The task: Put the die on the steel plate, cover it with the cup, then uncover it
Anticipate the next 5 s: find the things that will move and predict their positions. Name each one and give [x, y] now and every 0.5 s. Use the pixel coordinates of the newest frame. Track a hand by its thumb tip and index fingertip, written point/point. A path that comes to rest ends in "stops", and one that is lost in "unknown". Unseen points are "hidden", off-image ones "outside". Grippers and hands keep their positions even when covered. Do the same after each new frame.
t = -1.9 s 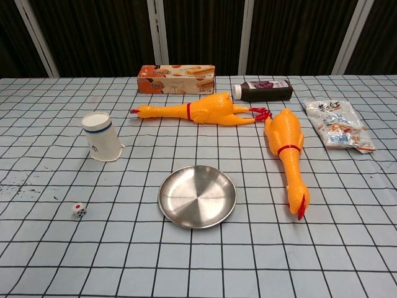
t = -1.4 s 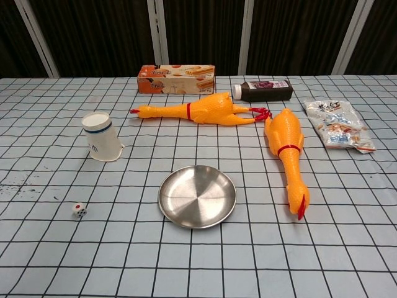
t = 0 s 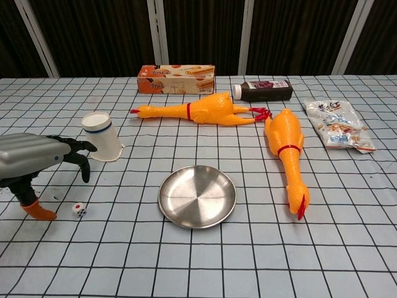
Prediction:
small white die: [79, 210] [79, 210] [79, 210] [78, 211] [79, 211] [81, 210] [125, 161] [198, 172] [205, 176] [177, 173] [192, 190]
robot hand with orange thumb: [55, 217]/[86, 181] [68, 214]/[89, 191] [69, 221]/[86, 199] [71, 223]/[83, 204] [75, 220]/[84, 204] [79, 217]/[86, 202] [125, 169]/[129, 153] [199, 180]/[203, 165] [204, 183]/[211, 170] [176, 178]/[182, 167] [184, 194]/[196, 176]

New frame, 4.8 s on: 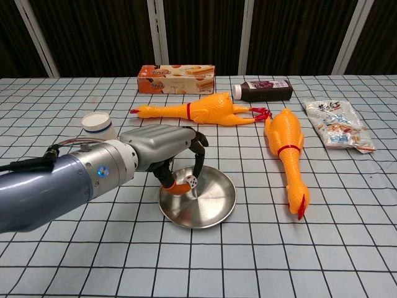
small white die: [190, 182] [194, 201] stops
white paper cup with blue stripe: [102, 137] [102, 137] [102, 137] [102, 137] [102, 137] [102, 137] [102, 137] [102, 137] [102, 138] [97, 140] [89, 142]
robot hand with orange thumb: [189, 188]/[195, 176] [178, 204]/[196, 177] [171, 181]/[200, 119] [89, 134]/[110, 70] [94, 139]/[112, 89] [101, 139]/[116, 103] [97, 142]/[110, 110] [101, 140]/[114, 110] [102, 146]/[116, 115] [94, 146]/[107, 120] [84, 151]/[99, 124]

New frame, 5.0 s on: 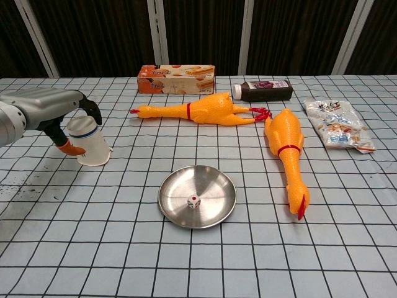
white paper cup with blue stripe: [89, 142] [82, 140] [84, 137] [125, 111] [182, 151] [202, 177] [193, 186] [189, 185] [190, 176] [202, 189] [198, 189]
round steel plate: [197, 197] [197, 197] [197, 197] [197, 197] [197, 197] [197, 197] [197, 197] [197, 197] [194, 195] [197, 202] [198, 207]
robot hand with orange thumb: [84, 151]/[99, 124] [79, 142]/[93, 114] [82, 139]/[94, 114] [118, 110]/[128, 86] [180, 150]/[192, 124] [203, 177]/[215, 151] [195, 187]/[208, 163] [191, 187]/[203, 164] [192, 179]/[205, 156] [209, 194]/[221, 169] [204, 191]/[216, 169]

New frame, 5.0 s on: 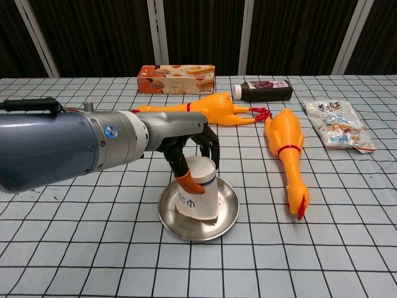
white paper cup with blue stripe: [198, 189] [191, 176] [205, 192] [205, 214] [194, 181] [193, 181] [184, 191] [182, 189] [178, 184] [169, 178] [167, 179]
round steel plate: [198, 207] [194, 200] [198, 205] [199, 228] [190, 203] [189, 196] [189, 197] [189, 197] [189, 197] [182, 193] [178, 192]
robot hand with orange thumb: [204, 191]/[216, 169] [197, 181]/[209, 158] [211, 198]/[224, 174] [215, 215]/[227, 193] [200, 188]/[214, 166] [201, 193]/[215, 170] [204, 210]/[216, 190] [196, 192]/[209, 170] [178, 190]/[197, 166] [166, 184]/[183, 161] [161, 184]/[182, 160]

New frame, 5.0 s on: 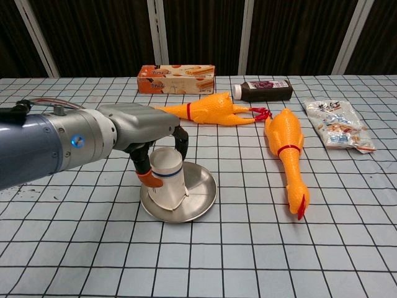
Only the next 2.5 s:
white paper cup with blue stripe: [167, 179] [166, 178] [172, 162] [128, 117] [81, 137] [84, 146]
robot hand with orange thumb: [161, 184]/[182, 160] [160, 182]/[179, 158] [166, 166]/[185, 142] [120, 118]/[138, 94] [74, 137]/[87, 117] [78, 155]/[99, 124]

